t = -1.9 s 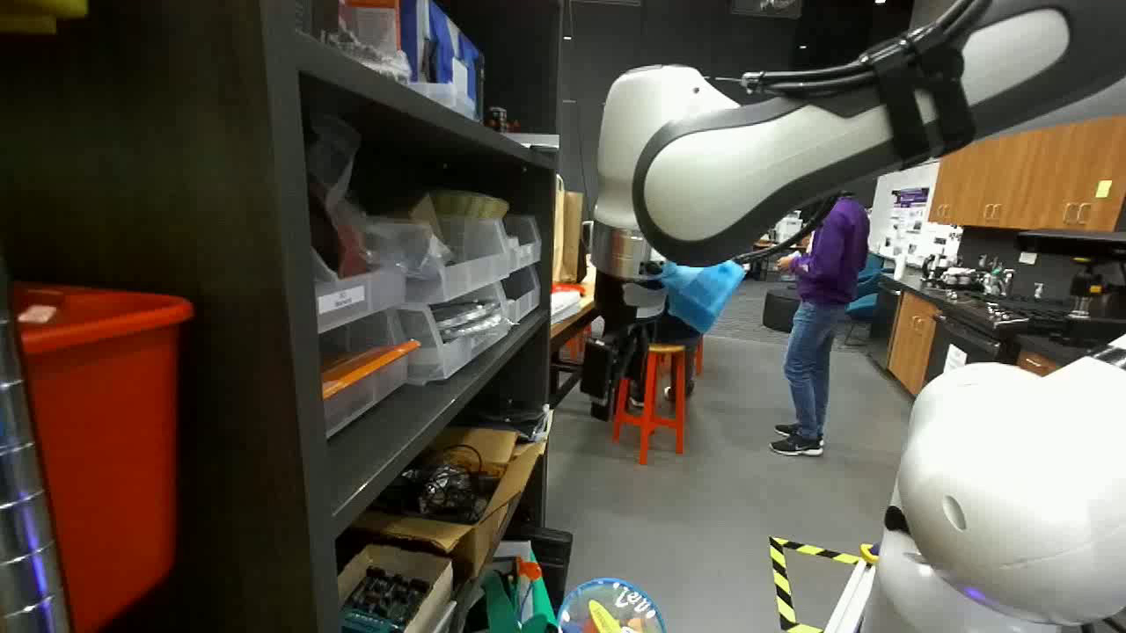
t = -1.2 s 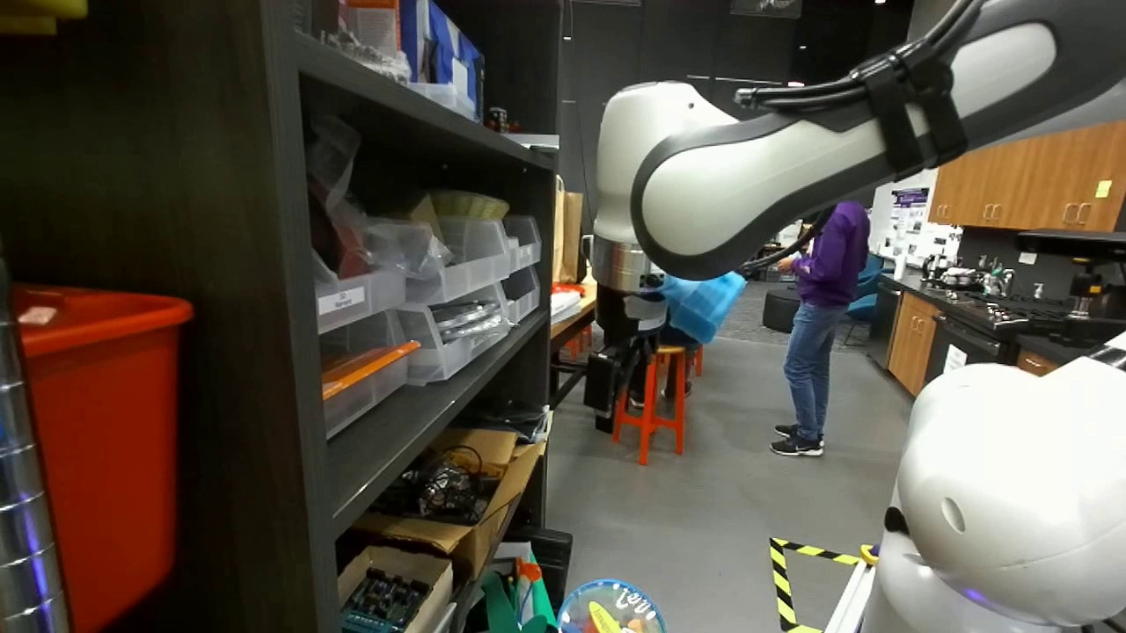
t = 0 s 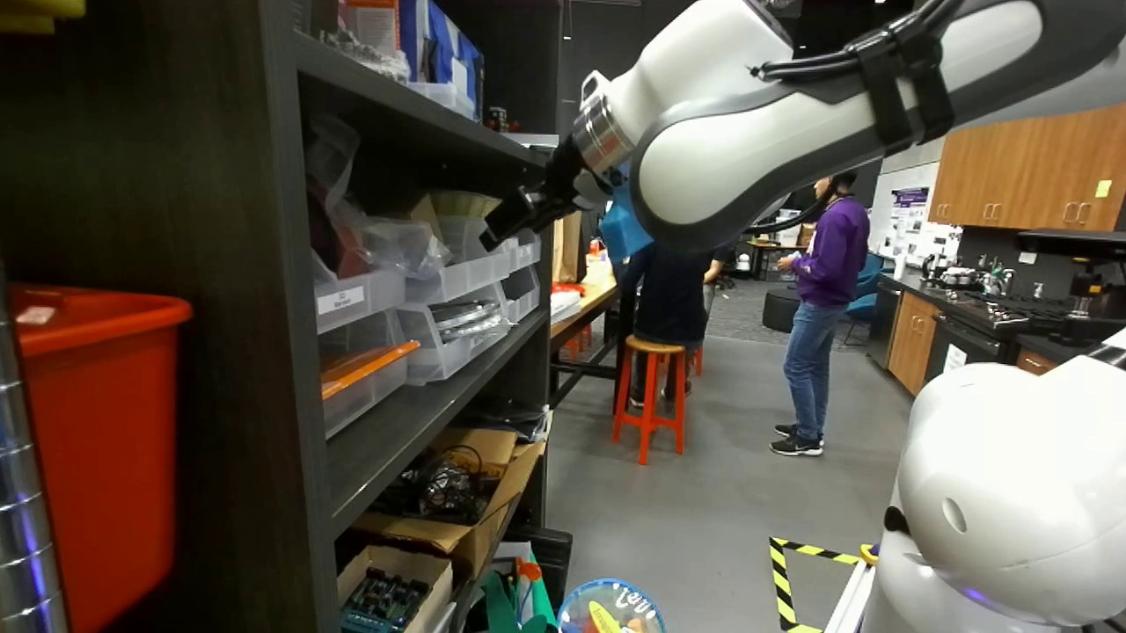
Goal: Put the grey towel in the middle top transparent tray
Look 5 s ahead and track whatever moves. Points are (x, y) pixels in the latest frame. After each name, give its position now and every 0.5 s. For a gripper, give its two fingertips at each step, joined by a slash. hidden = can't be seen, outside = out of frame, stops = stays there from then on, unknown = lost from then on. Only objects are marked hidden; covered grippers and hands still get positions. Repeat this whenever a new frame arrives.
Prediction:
gripper: (529, 233)/(486, 249) (495, 160)/(445, 175) (488, 98)/(433, 113) (478, 70)/(421, 83) (443, 24)/(376, 38) outside/(364, 7) (441, 6)/(367, 22) outside/(364, 14) outside outside outside

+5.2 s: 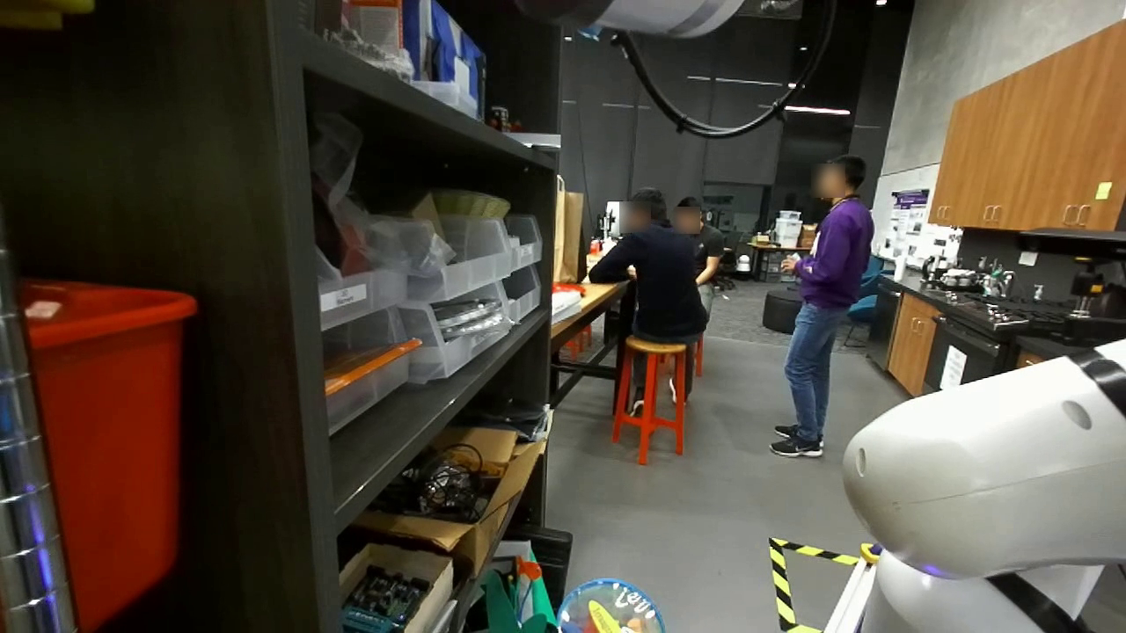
gripper: outside outside (463, 12)/outside (474, 37)/outside (434, 6)/outside outside (424, 33)/outside (428, 67)/(357, 8) (419, 88)/(346, 32) (396, 89)/(324, 40) (373, 84)/(345, 67)

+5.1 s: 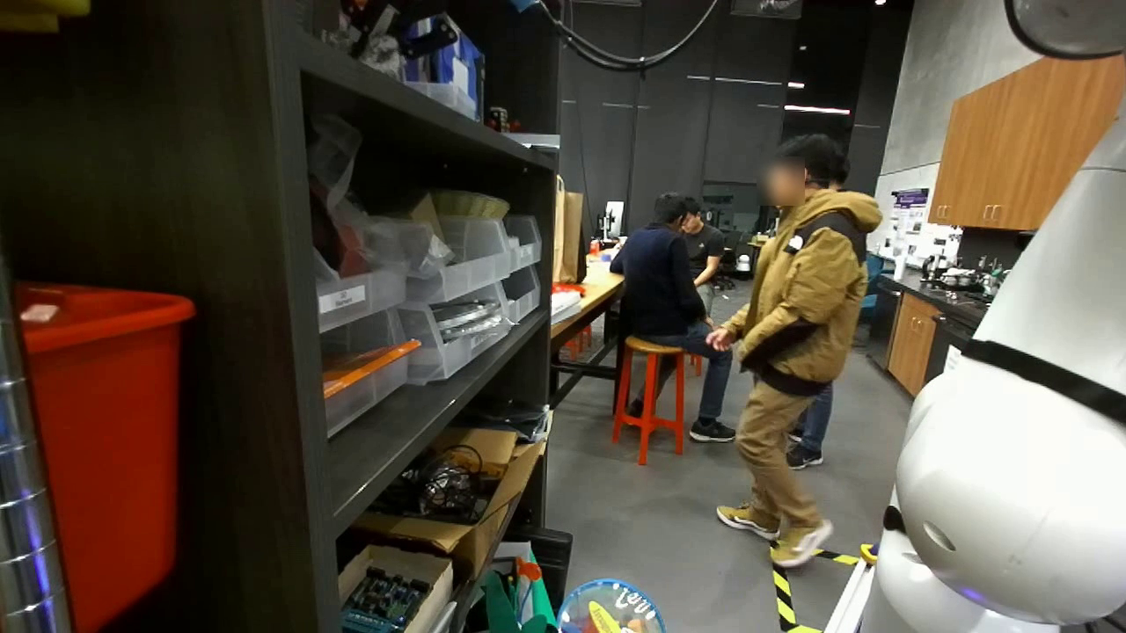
grey knitted towel: (357, 49) (356, 33) (369, 22) (432, 23) (496, 28) (531, 58) (526, 95) (534, 106) (540, 131) (533, 155) (528, 163)
gripper: (367, 80)/(351, 70) (347, 52)/(341, 47) outside outside outside (560, 5)/outside (543, 52)/(543, 45) (553, 60)/(553, 54) (557, 93)/(557, 87) (544, 120)/(544, 114) (550, 139)/(550, 134)

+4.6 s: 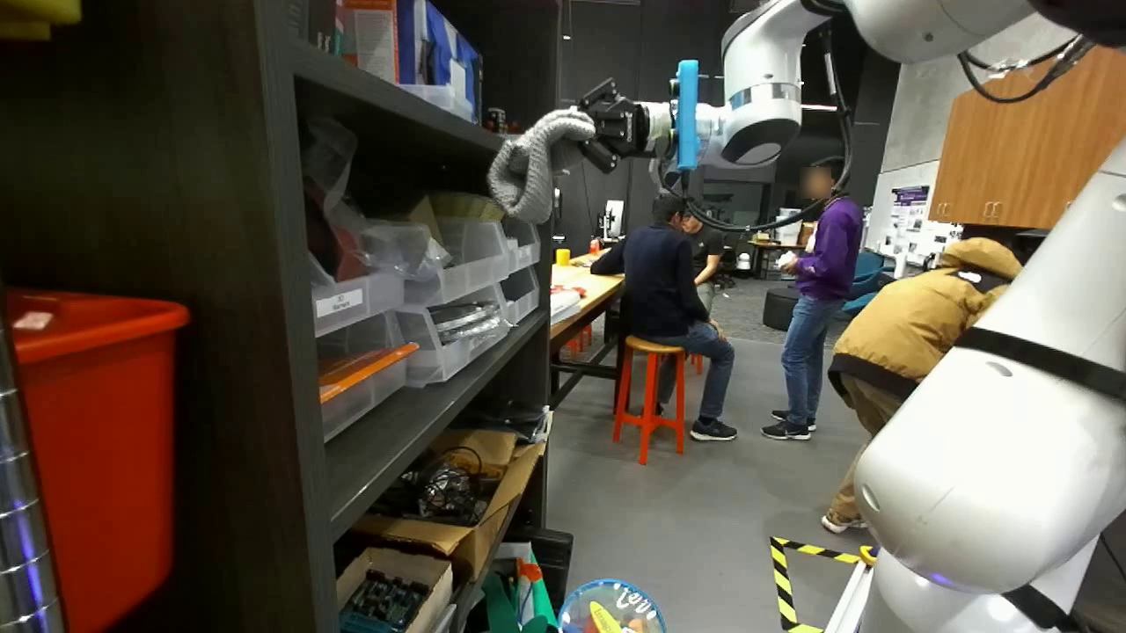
grey knitted towel: (531, 160) (527, 164) (523, 167) (523, 190) (519, 205) (502, 196) (483, 193) (474, 200) (469, 209) (458, 214) (451, 217)
gripper: (547, 125)/(547, 120) (545, 137)/(545, 132) (528, 118)/(528, 113) (529, 157)/(528, 152) (528, 178)/(527, 173) (506, 165)/(506, 161) (489, 158)/(489, 154) (479, 175)/(480, 171) (478, 185)/(478, 181) (454, 181)/(454, 176) (445, 186)/(445, 177)

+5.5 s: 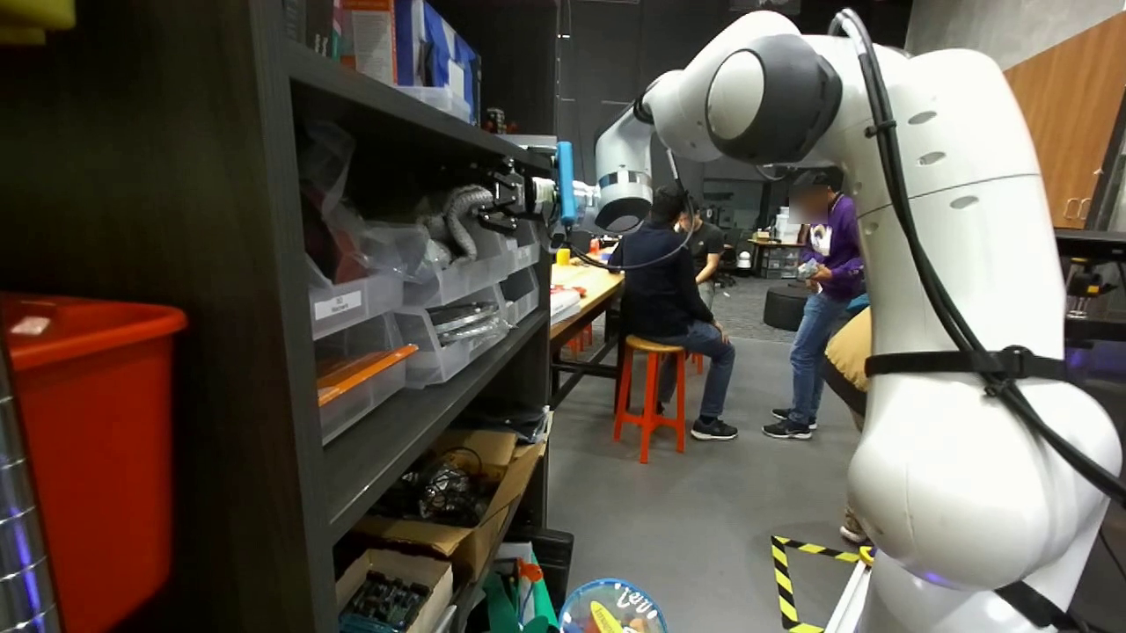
grey knitted towel: (452, 222) (462, 225) (475, 227) (492, 228) (488, 227) (495, 274) hidden hidden hidden hidden hidden
gripper: (452, 200)/(452, 168) (474, 214)/(474, 169) (492, 213)/(493, 169) (508, 212)/(505, 168) (496, 207)/(490, 185) (483, 190)/(483, 190) (462, 184)/(462, 183) (470, 185)/(470, 184) (505, 208)/(505, 207) (523, 193)/(523, 192) (523, 129)/(522, 129)

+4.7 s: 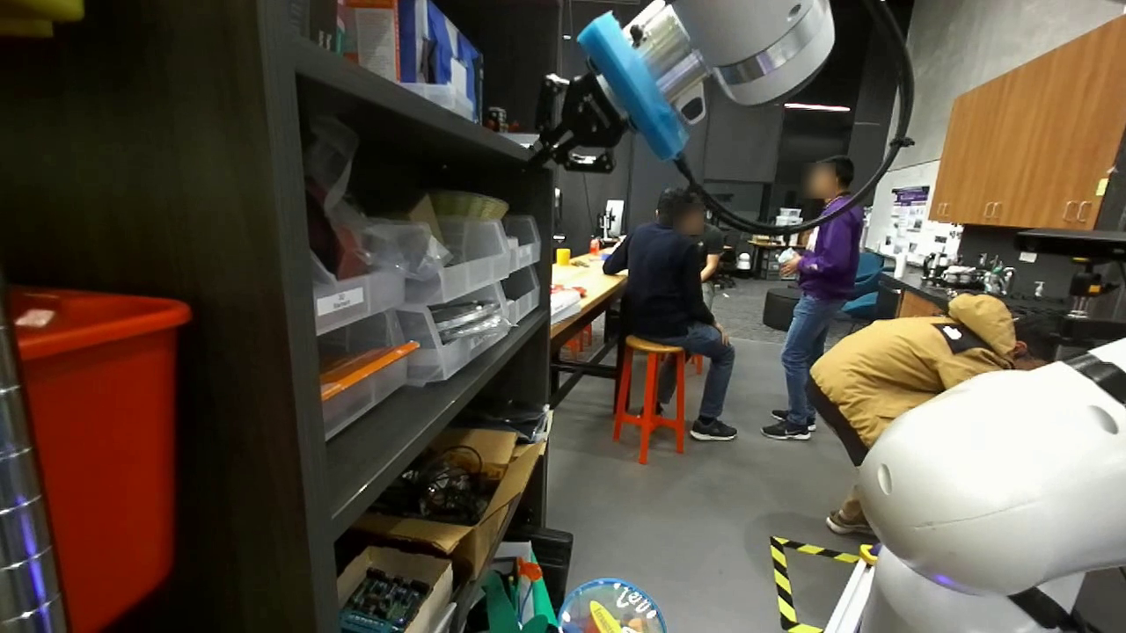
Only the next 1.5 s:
gripper: (525, 174)/(525, 174) (518, 115)/(517, 115) (471, 104)/(464, 95) (473, 111)/(456, 89)

